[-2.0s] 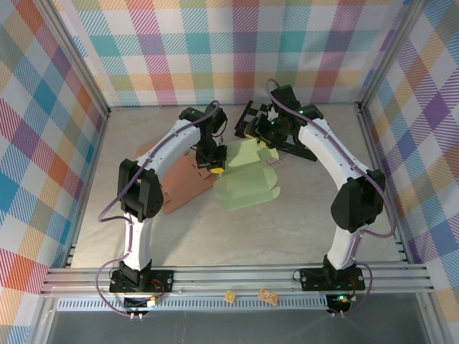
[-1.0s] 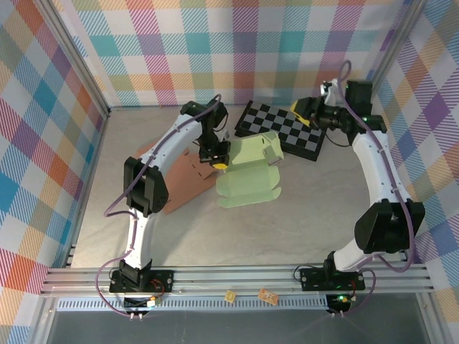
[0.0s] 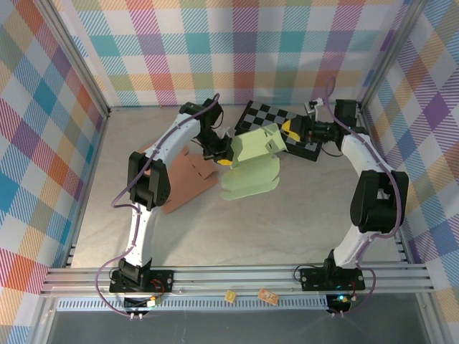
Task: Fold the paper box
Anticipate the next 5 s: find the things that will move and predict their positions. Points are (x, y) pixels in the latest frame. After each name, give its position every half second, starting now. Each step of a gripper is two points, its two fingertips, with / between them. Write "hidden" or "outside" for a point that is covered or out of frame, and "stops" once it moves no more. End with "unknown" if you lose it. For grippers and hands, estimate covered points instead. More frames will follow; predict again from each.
robot's right gripper: (283, 128)/(284, 132) (282, 135)/(283, 139) (278, 134)/(279, 138) (273, 134)/(276, 138) (267, 138)/(272, 140) (261, 143)/(270, 143) (261, 142)/(269, 140) (269, 141)/(269, 140) (269, 140)/(271, 139) (270, 138)/(272, 138) (267, 147)/(275, 144)

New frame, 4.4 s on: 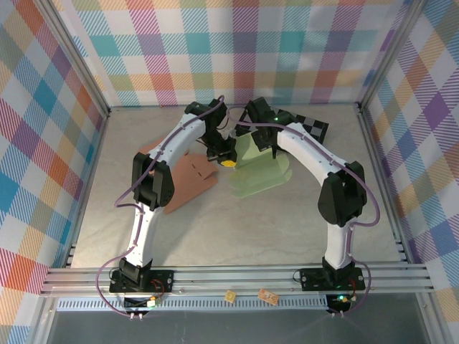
light green paper box: (258, 162) (257, 163) (258, 163) (259, 162) (261, 162) (259, 163) (258, 165) (256, 170) (255, 172) stops
robot's left gripper: (234, 166)/(234, 166) (233, 166)/(234, 166) (234, 166)/(235, 165) (235, 165)/(236, 165) (236, 165)/(236, 164) (236, 166)/(237, 166) (236, 167)/(236, 167) (235, 168)/(238, 167) (232, 166)/(238, 164) (232, 165)/(233, 165) (229, 158)/(238, 158)
robot's right gripper: (270, 138)/(271, 138) (266, 146)/(275, 142) (274, 145)/(275, 145) (274, 145)/(277, 143) (276, 144)/(278, 143) (271, 143)/(280, 139) (272, 144)/(273, 144) (272, 152)/(273, 151) (270, 156)/(271, 155) stops

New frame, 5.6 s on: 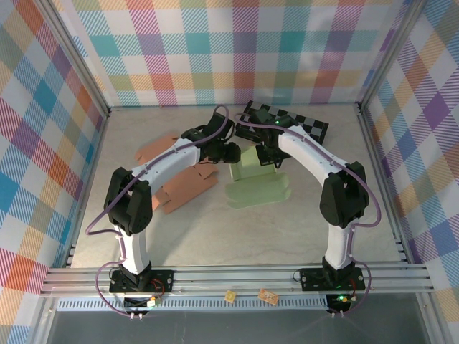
light green paper box: (256, 176) (253, 179) (250, 182) (249, 185) (249, 189) (248, 192) (247, 193) (247, 195) (248, 196) (250, 196) (247, 192)
robot's left gripper: (230, 158)/(237, 158) (230, 158)/(230, 158) (230, 163)/(231, 163) (228, 180)/(235, 180) (225, 180)/(237, 179) (223, 191)/(231, 190) (227, 193)/(228, 193) (226, 196)/(229, 196) (228, 196)/(229, 196) (228, 195)/(235, 195) (238, 174)/(249, 172)
robot's right gripper: (272, 161)/(273, 160) (271, 162)/(272, 162) (271, 170)/(272, 170) (269, 186)/(270, 185) (267, 185)/(268, 185) (267, 185)/(268, 185) (266, 186)/(267, 185) (267, 188)/(268, 188) (269, 189)/(270, 189) (273, 190)/(274, 190) (271, 194)/(272, 194)

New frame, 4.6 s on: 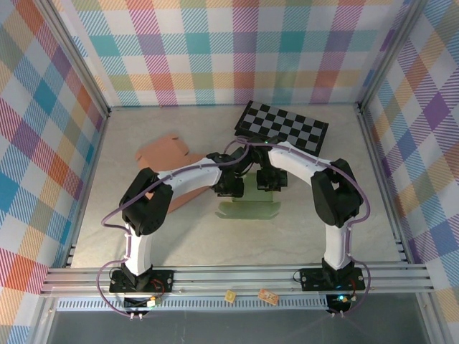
light green paper box: (250, 196) (246, 192) (255, 189) (256, 188) (255, 191) (256, 192) (256, 191) (255, 185) (253, 180) (252, 176) (252, 176)
robot's left gripper: (228, 194)/(236, 194) (238, 170)/(249, 169) (221, 148)/(233, 145) (221, 169)/(233, 165) (225, 177)/(238, 175) (228, 180)/(238, 178) (237, 170)/(237, 170) (244, 166)/(244, 166) (242, 157)/(243, 159) (236, 147)/(242, 157) (211, 173)/(224, 176)
robot's right gripper: (274, 191)/(275, 191) (270, 195)/(270, 195) (272, 212)/(272, 213) (263, 207)/(265, 212) (262, 199)/(267, 213) (267, 179)/(276, 194) (269, 168)/(278, 178) (279, 160)/(291, 166) (279, 169)/(291, 175) (279, 169)/(294, 175) (267, 153)/(282, 152)

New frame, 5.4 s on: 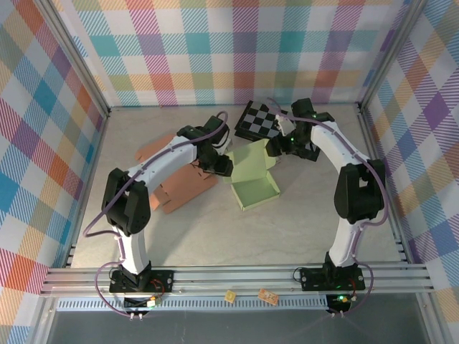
robot's left gripper: (219, 173)/(227, 174) (224, 170)/(227, 170) (225, 163)/(226, 164) (226, 158)/(226, 158) (227, 159)/(227, 159) (233, 166)/(233, 166) (237, 171)/(237, 171) (238, 167)/(238, 167) (229, 164)/(229, 164) stops
robot's right gripper: (268, 154)/(280, 151) (265, 153)/(273, 151) (266, 155)/(267, 154) (268, 158)/(268, 158) (265, 155)/(265, 155) (271, 164)/(272, 164) (262, 164)/(278, 163) (271, 140)/(289, 148) (267, 149)/(281, 161) (266, 163)/(277, 175) (264, 165)/(273, 176)

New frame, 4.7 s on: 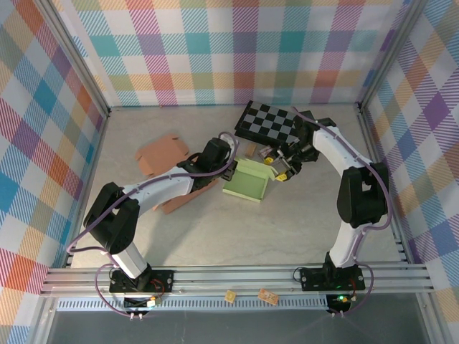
light green paper box: (248, 180) (250, 179) (252, 176) (252, 176) (251, 178) (251, 183) (252, 187) stops
robot's left gripper: (230, 162)/(231, 162) (231, 163)/(231, 163) (230, 163)/(231, 163) (231, 161)/(232, 162) (233, 160)/(233, 160) (234, 167)/(234, 167) (234, 176)/(236, 176) (230, 182)/(238, 183) (227, 193)/(238, 193) (222, 196)/(234, 194) (220, 175)/(229, 168)
robot's right gripper: (266, 166)/(275, 177) (262, 163)/(271, 176) (275, 154)/(285, 169) (270, 156)/(279, 169) (267, 163)/(273, 173) (266, 170)/(271, 176) (268, 176)/(273, 181) (267, 179)/(272, 182) stops

